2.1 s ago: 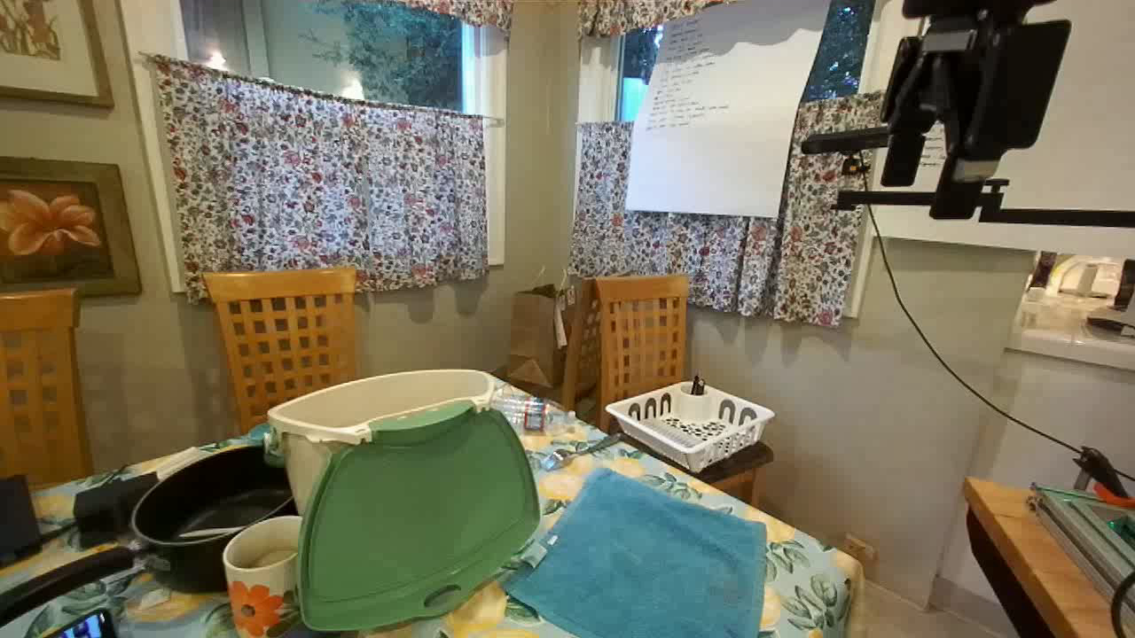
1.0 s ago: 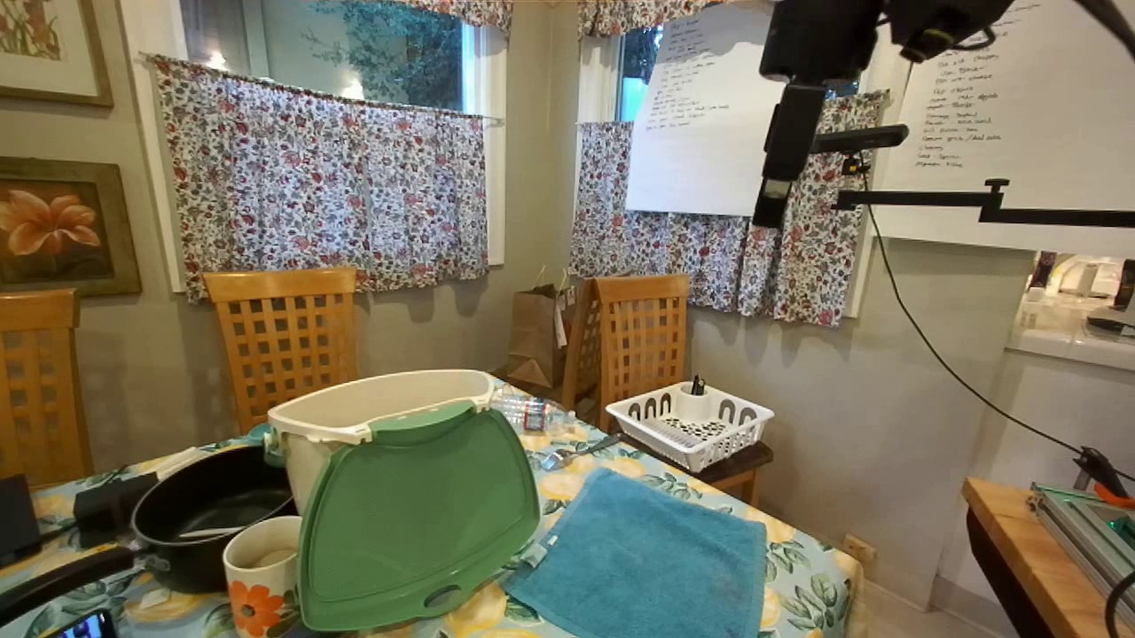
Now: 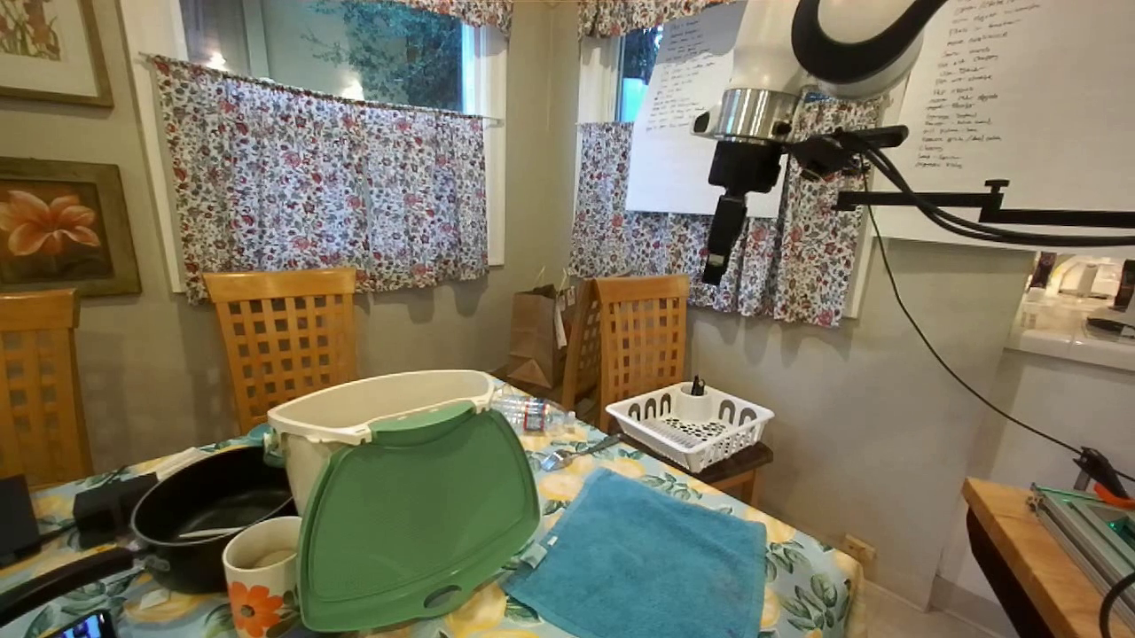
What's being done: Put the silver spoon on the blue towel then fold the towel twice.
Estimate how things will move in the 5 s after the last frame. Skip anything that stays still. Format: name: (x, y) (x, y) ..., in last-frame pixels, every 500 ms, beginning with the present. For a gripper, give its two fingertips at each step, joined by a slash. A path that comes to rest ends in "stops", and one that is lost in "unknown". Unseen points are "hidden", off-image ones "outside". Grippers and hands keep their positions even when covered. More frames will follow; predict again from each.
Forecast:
gripper: (717, 273)/(711, 283) (713, 277)/(709, 290) (697, 314)/(702, 331) (657, 347)/(662, 366) (646, 357)/(647, 377) (635, 372)/(638, 392) (614, 397)/(619, 419) (610, 398)/(614, 419) (607, 402)/(619, 424) (600, 417)/(618, 439) (585, 425)/(600, 451)

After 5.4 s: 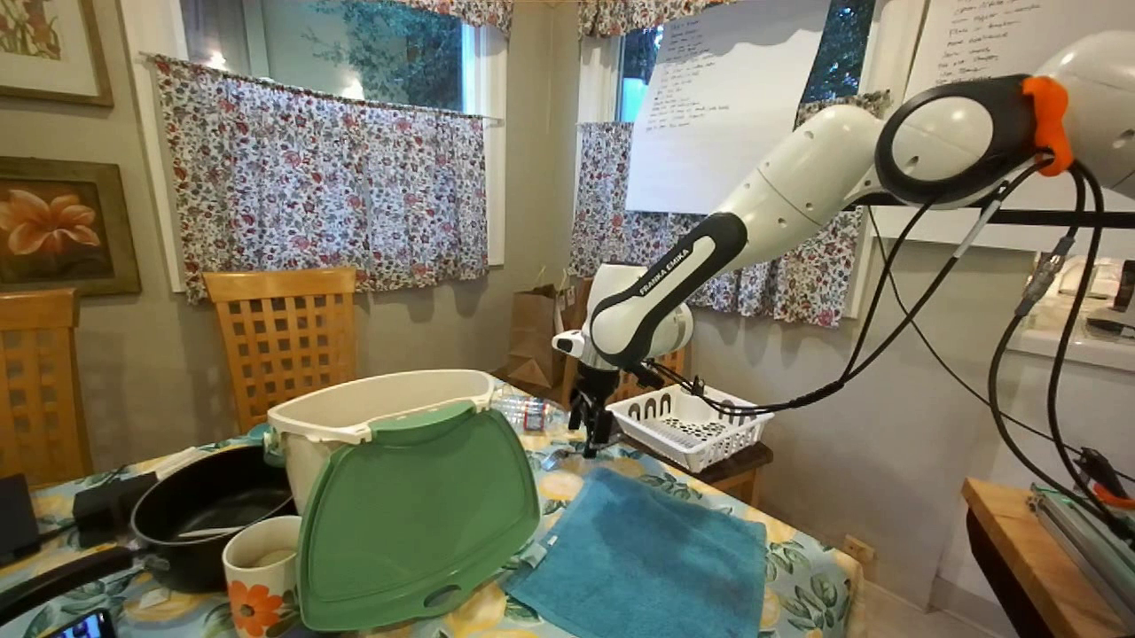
silver fork: (580, 450) (578, 450) (576, 449) (575, 450) (578, 461) (582, 471) (588, 479) (598, 485) (610, 496) (623, 512) (636, 529)
gripper: (575, 431)/(590, 458) (568, 441)/(577, 461) (567, 450)/(569, 455) (568, 452)/(569, 455) (564, 452)/(565, 454) (566, 465)/(568, 467) (571, 495)/(573, 497) (579, 492)/(581, 495) (609, 495)/(610, 498) (616, 511)/(617, 514) (627, 531)/(629, 534)

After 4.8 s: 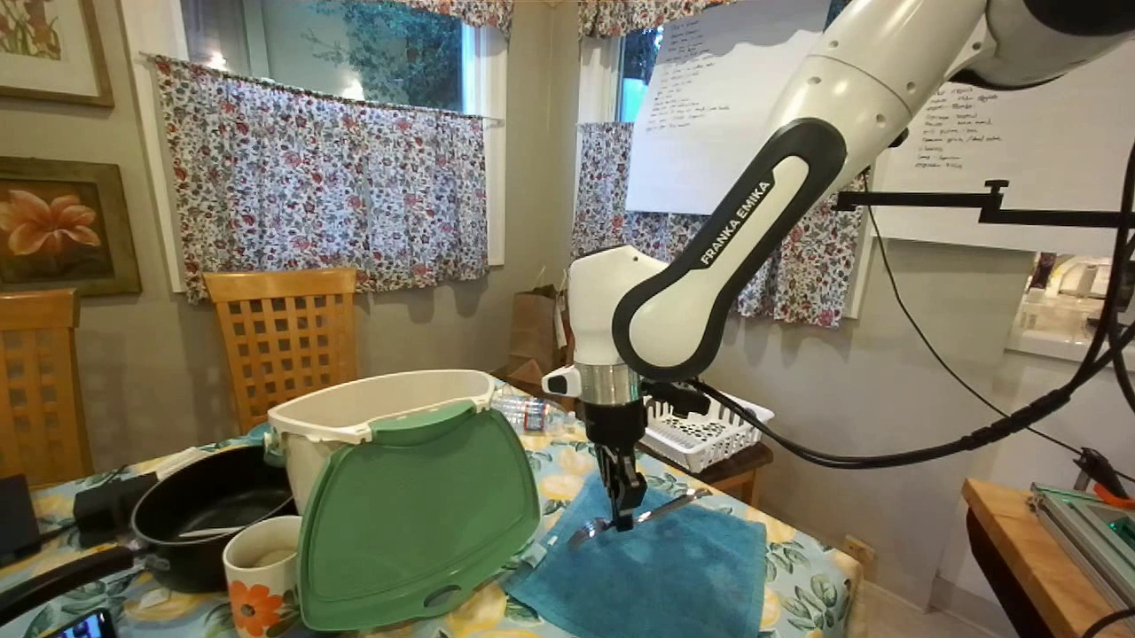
silver fork: (631, 521) (643, 540) (645, 562) stops
gripper: (622, 524)/(624, 527) (634, 539)/(636, 543) (626, 522)/(641, 544) (623, 436)/(624, 467) (636, 423)/(618, 447) (635, 427)/(613, 450) (640, 436)/(611, 459) (628, 445)/(597, 467) (621, 456)/(592, 475) (614, 460)/(586, 479) (612, 465)/(587, 480)

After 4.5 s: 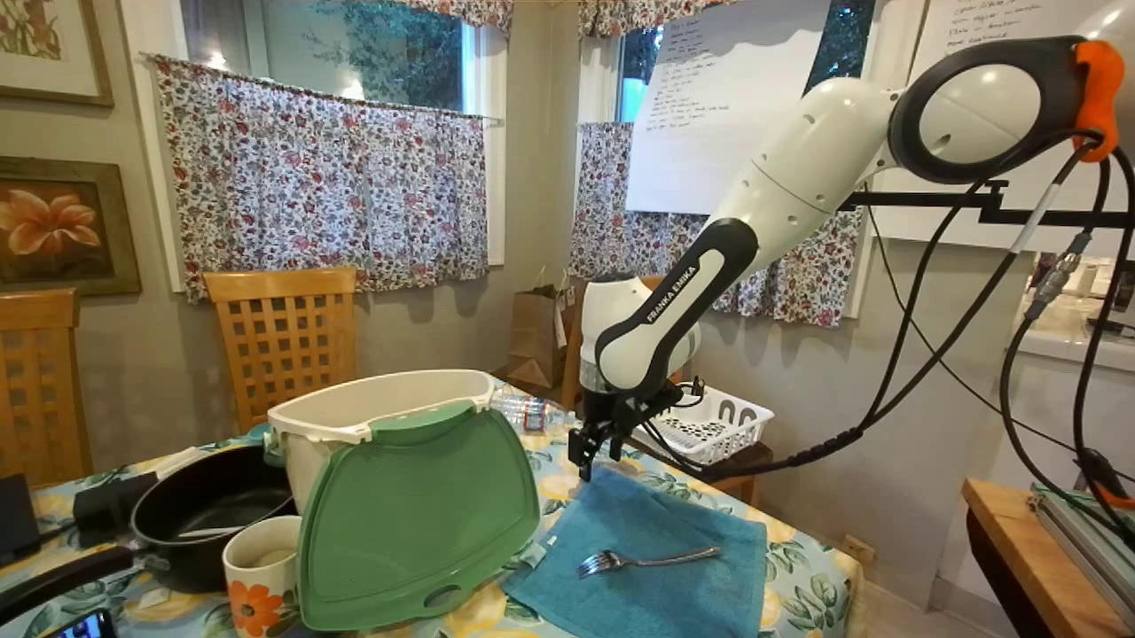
blue towel: (647, 564) (647, 564) (647, 564) (647, 562) (648, 565) (650, 570) (651, 574) (657, 584) stops
gripper: (615, 460)/(587, 478) (612, 465)/(587, 480) (608, 472)/(597, 478) (599, 470)/(597, 472) (588, 466)/(586, 467) (619, 487)/(617, 489) (642, 517)/(641, 519) (674, 548)/(674, 551) (701, 557)/(701, 560) (699, 569)/(700, 572) (673, 578)/(676, 591)

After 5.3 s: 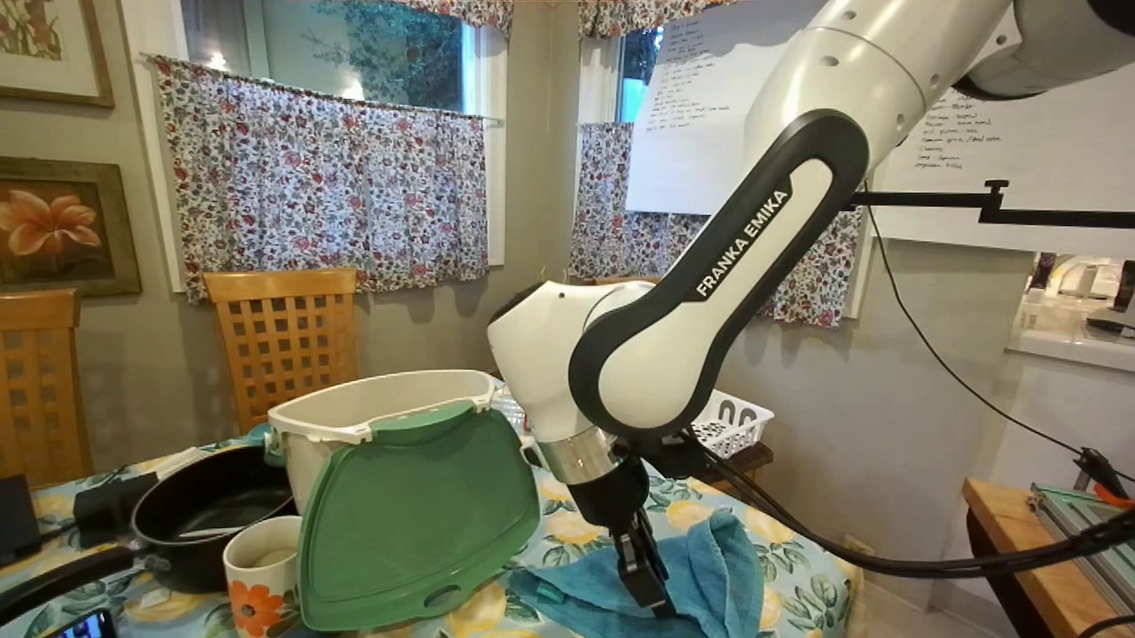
gripper: (659, 578)/(665, 610) (624, 537)/(628, 594) (621, 488)/(617, 533) (605, 479)/(600, 521) (598, 491)/(595, 535) (580, 496)/(574, 540) (561, 518)/(553, 566) (551, 540)/(544, 588) (537, 564)/(534, 586) (531, 574)/(530, 576) (523, 552)/(523, 554)

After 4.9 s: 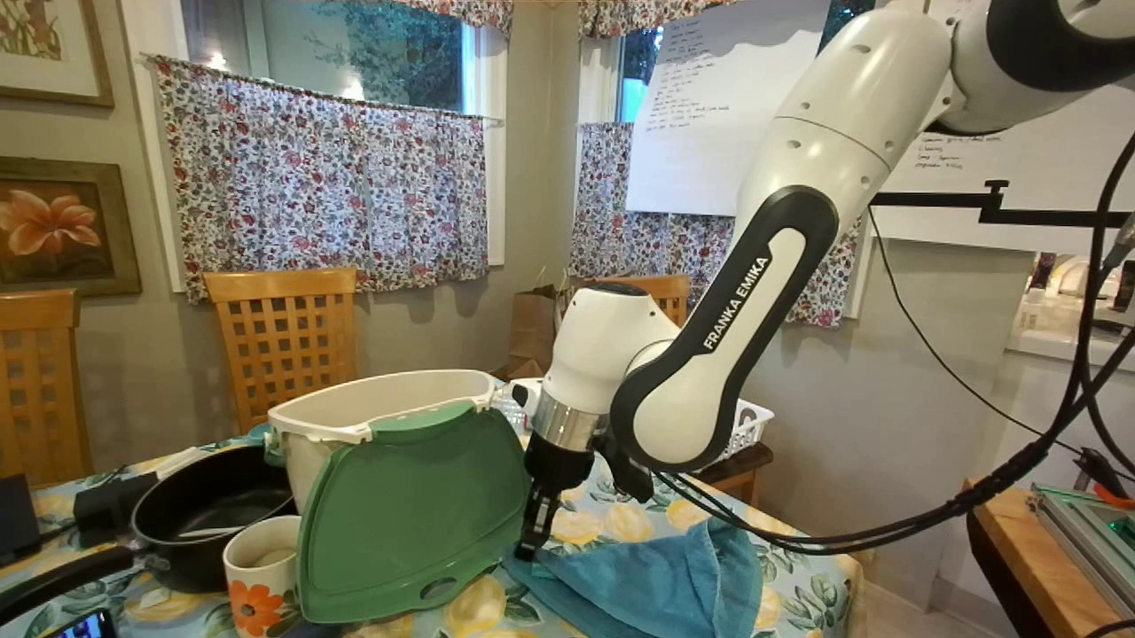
blue towel: (653, 588) (654, 586) (671, 582) (684, 580) (691, 580) stops
gripper: (523, 555)/(523, 557) (548, 544)/(548, 545) (607, 529)/(607, 531) (640, 517)/(641, 519) (644, 516)/(645, 518) (668, 538)/(669, 540) (673, 537)/(675, 545) (653, 511)/(661, 544) (625, 487)/(631, 530) (629, 508)/(641, 552) (655, 521)/(672, 567)

